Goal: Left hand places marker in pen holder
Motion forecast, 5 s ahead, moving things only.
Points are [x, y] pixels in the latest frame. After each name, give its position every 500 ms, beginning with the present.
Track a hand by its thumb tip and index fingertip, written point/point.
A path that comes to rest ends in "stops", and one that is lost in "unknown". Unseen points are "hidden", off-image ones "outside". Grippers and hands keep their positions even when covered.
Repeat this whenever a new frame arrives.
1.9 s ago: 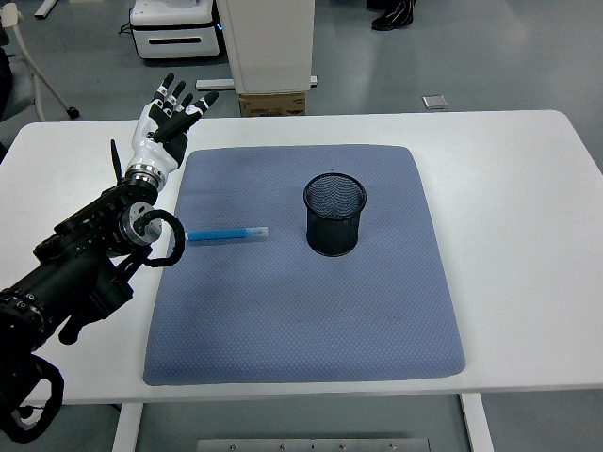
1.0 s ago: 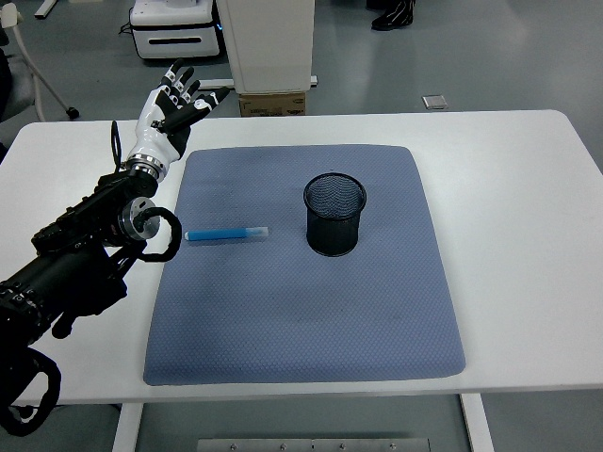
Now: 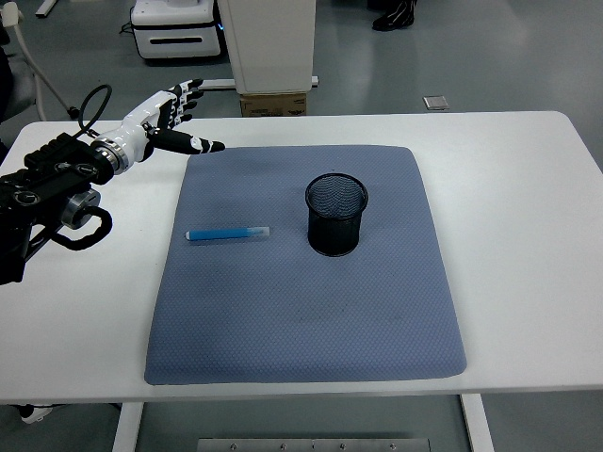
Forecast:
white and black robot hand: [224, 147]/[202, 80] [211, 163]/[202, 92] [233, 208]/[245, 135] [236, 207]/[256, 133] [236, 211]/[260, 137] [237, 234]/[267, 163] [237, 241]/[265, 169] [235, 244]/[262, 172] [237, 251]/[265, 181] [241, 249]/[267, 190] [244, 243]/[266, 201]

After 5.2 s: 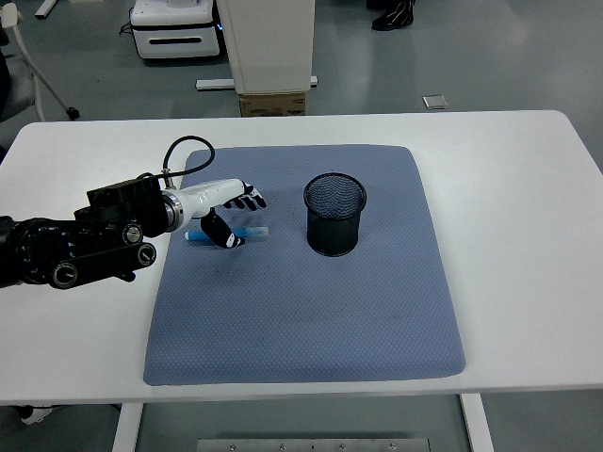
blue marker: [227, 234] [227, 234] [227, 234] [228, 230] [228, 229] [219, 209] [218, 184] [251, 152] [308, 115] [354, 127] [376, 151]
white and black robot hand: [244, 241]/[265, 206] [245, 243]/[264, 212] [245, 237]/[260, 222] [243, 237]/[256, 229] [243, 237]/[256, 230] [235, 216]/[247, 208] [234, 190]/[245, 180] [267, 156]/[278, 145] [326, 117]/[335, 103] [373, 128]/[381, 114] [394, 152]/[401, 138]

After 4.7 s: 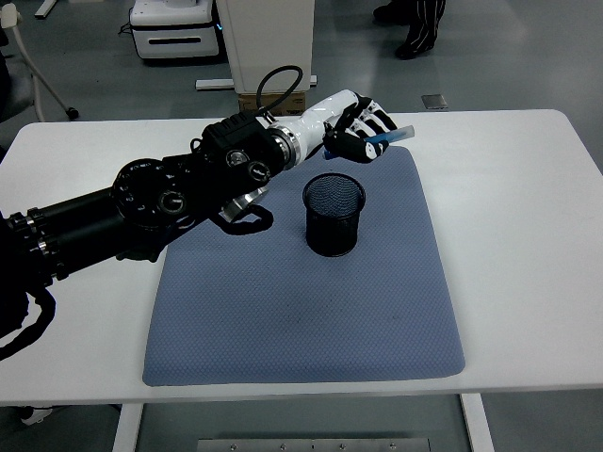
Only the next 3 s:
blue marker: [368, 142] [382, 158] [381, 178] [337, 209] stops
white and black robot hand: [387, 143]/[395, 129] [399, 159]/[406, 145] [405, 175]/[412, 156] [391, 176]/[391, 131] [372, 129]/[344, 61] [310, 102]/[266, 56] [240, 106]/[198, 84]

